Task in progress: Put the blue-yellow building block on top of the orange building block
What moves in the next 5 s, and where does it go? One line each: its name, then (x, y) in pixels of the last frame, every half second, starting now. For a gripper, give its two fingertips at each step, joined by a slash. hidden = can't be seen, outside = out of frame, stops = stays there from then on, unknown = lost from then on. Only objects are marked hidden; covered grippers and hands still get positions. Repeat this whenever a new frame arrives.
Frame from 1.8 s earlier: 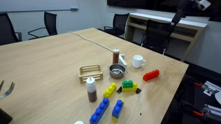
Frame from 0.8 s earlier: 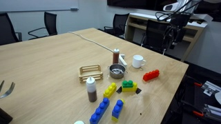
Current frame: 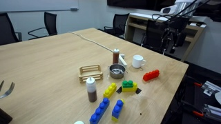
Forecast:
gripper: (162, 47)/(170, 52) (155, 66)/(170, 77) (153, 67)/(168, 77) (140, 72)/(158, 84) (124, 104)/(146, 114) (122, 103)/(144, 114) (113, 97)/(131, 107) (111, 104)/(128, 114) (112, 104)/(128, 115) (115, 107)/(126, 114) (117, 109)/(123, 113)

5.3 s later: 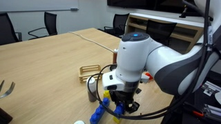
blue-yellow building block: (119, 111) (121, 101) (127, 84) (131, 82) (134, 81) (138, 74) (142, 69) (145, 69) (148, 70) (151, 68) (153, 66)
gripper: (117, 108)/(123, 112) (118, 99)/(124, 103) (125, 81)/(130, 85) (132, 77)/(137, 82) (132, 77)/(137, 82) (135, 69)/(139, 74) (141, 65)/(145, 69) (141, 66)/(145, 69) (145, 66)/(149, 70) (149, 66)/(153, 68) (151, 64)/(155, 66)

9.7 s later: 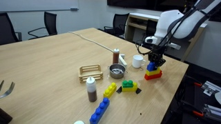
gripper: (151, 67)/(154, 70) (150, 66)/(153, 69) (150, 65)/(153, 69) (149, 64)/(156, 71) (148, 62)/(154, 69) (146, 51)/(150, 59) (147, 51)/(151, 59) (147, 54)/(150, 60) (149, 58)/(150, 60) (151, 60)/(151, 60) (151, 60)/(151, 60)

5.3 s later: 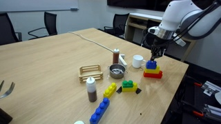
gripper: (151, 60)/(151, 60) (152, 61)/(152, 61) (152, 61)/(152, 61) (151, 61)/(151, 61) (151, 61)/(151, 61) (152, 61)/(152, 61) (152, 60)/(152, 60) (155, 57)/(155, 58) (159, 58)/(160, 58) (160, 58)/(160, 59) (159, 57)/(161, 61)

